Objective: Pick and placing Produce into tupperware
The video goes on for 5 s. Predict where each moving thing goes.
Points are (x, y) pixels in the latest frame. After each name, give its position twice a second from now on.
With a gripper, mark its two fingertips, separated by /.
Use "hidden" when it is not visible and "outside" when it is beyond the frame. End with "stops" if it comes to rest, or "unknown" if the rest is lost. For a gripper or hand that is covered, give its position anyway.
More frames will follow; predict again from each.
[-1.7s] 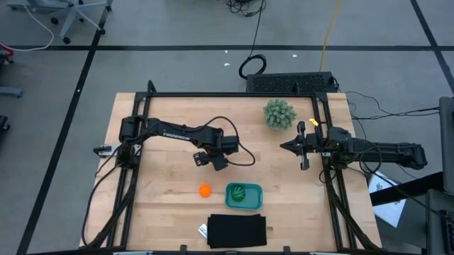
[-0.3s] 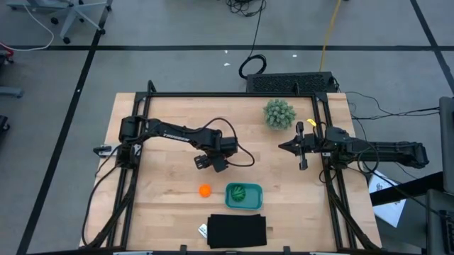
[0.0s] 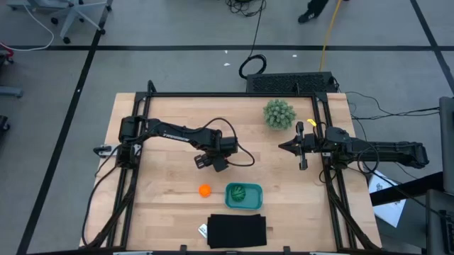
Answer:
red toy pepper: hidden hidden hidden hidden hidden (235, 143) (237, 147) (243, 155) (246, 159) (251, 178) (250, 186)
robot's left gripper: (224, 156)/(214, 161) (224, 154)/(214, 159) (229, 152)/(218, 158) (236, 144)/(227, 155) (235, 137)/(230, 150) (238, 137)/(234, 150) (242, 141)/(238, 154) (246, 151)/(242, 165) (250, 153)/(246, 168) (256, 171)/(251, 184) (256, 179)/(251, 193)

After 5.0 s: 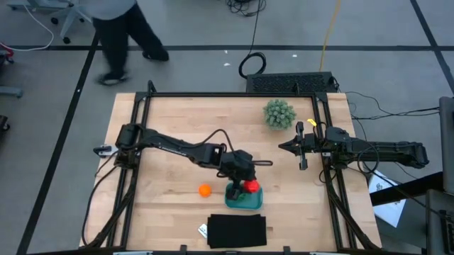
red toy pepper: (250, 186) (253, 188) (256, 191) (254, 195) (252, 197) stops
robot's left gripper: (256, 179)/(251, 193) (259, 182)/(255, 197) (259, 183)/(257, 197) (257, 187)/(255, 201) (255, 189)/(252, 203) (254, 188)/(251, 202) (254, 190)/(249, 203) stops

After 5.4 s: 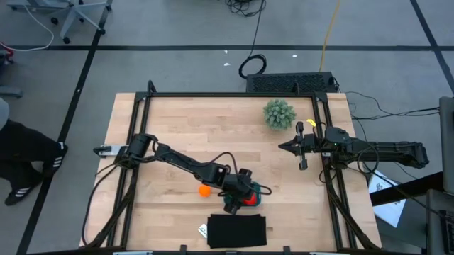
robot's left gripper: (253, 190)/(247, 204) (249, 186)/(243, 200) (243, 178)/(241, 183) (236, 163)/(236, 163) (225, 137)/(225, 137) (210, 134)/(210, 134) (188, 131)/(188, 131) (185, 136)/(185, 136) (186, 140)/(186, 140) (187, 142)/(187, 142) (189, 149)/(189, 150)

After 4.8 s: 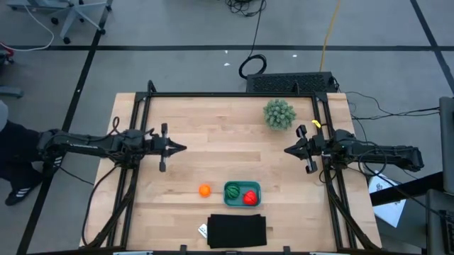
robot's left gripper: (187, 147)/(187, 148) (193, 152)/(193, 152) (200, 164)/(200, 164) (201, 171)/(201, 171) (200, 170)/(200, 176) (203, 177)/(200, 196) (204, 179)/(202, 198) (206, 179)/(204, 197) (207, 180)/(205, 198) stops

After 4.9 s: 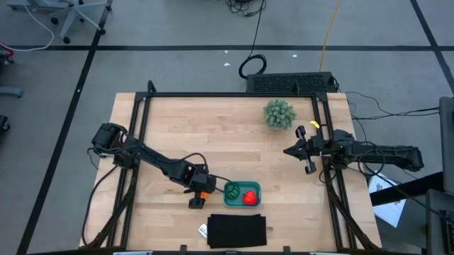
toy orange: (204, 192) (204, 193) (203, 190) (202, 187) (201, 185) (203, 181) (209, 177) (217, 174) (224, 174) (235, 178) (245, 184)
robot's left gripper: (208, 182)/(205, 200) (208, 181)/(205, 199) (208, 181)/(205, 197) (207, 184)/(204, 195) (208, 179)/(205, 190) (209, 174)/(207, 185) (216, 174)/(212, 186) (226, 168)/(222, 181) (229, 168)/(226, 181) (242, 170)/(238, 183) (251, 180)/(247, 193)

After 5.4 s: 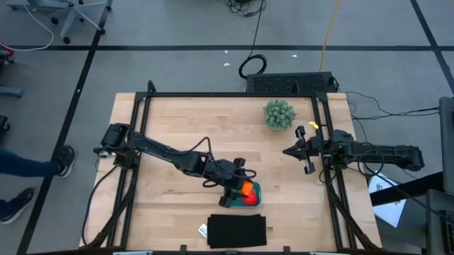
toy orange: (246, 188) (244, 195) (243, 194) (242, 194) (240, 194) (239, 195) (238, 198) stops
robot's left gripper: (252, 184)/(248, 197) (250, 191)/(245, 203) (247, 191)/(242, 202) (246, 189)/(242, 201) (246, 189)/(241, 200) (246, 189)/(240, 202) (248, 190)/(240, 205) (246, 184)/(239, 200) (234, 189)/(234, 190) (230, 179)/(230, 179) (228, 175)/(228, 175)

